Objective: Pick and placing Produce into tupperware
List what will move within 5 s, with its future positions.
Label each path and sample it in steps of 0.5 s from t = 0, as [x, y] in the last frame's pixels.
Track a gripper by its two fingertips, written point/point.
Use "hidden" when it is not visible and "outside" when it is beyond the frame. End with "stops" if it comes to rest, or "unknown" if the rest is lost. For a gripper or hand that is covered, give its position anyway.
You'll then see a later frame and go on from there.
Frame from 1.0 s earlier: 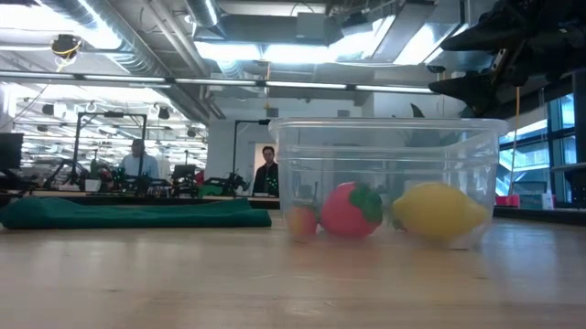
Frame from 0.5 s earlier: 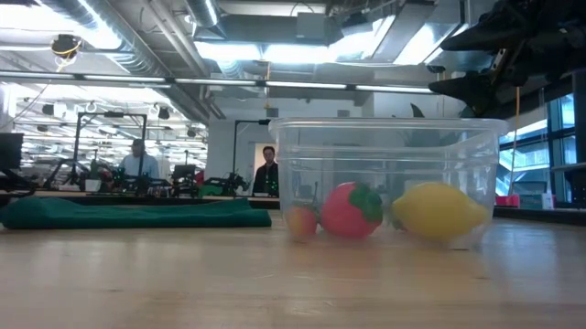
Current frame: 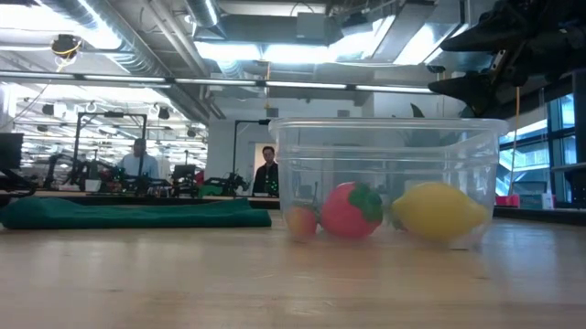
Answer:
red toy strawberry: hidden hidden hidden hidden hidden hidden hidden [326, 16] [357, 98] [384, 214] [384, 215]
robot's left gripper: outside outside outside outside outside outside outside [323, 36]/[332, 15] [366, 109]/[379, 98] [365, 143]/[382, 135] outside
robot's right gripper: [441, 48]/[428, 87] [441, 48]/[428, 86] [441, 48]/[428, 86] [441, 48]/[428, 86] [441, 48]/[428, 86] [441, 48]/[428, 86] [441, 48]/[428, 86] [441, 48]/[428, 86] [441, 51]/[429, 89] [442, 51]/[429, 89] outside/[420, 22]

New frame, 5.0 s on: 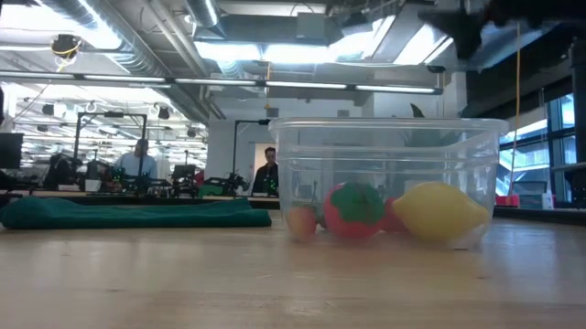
robot's left gripper: outside outside [171, 4]/outside [134, 51]/[140, 46] [134, 73]/[142, 70] [142, 103]/[150, 99] stops
robot's right gripper: outside/[420, 22] outside [441, 32]/[448, 43] [445, 73]/[457, 81] [452, 83]/[466, 92] [450, 91]/[463, 100] [449, 95]/[463, 105] stops

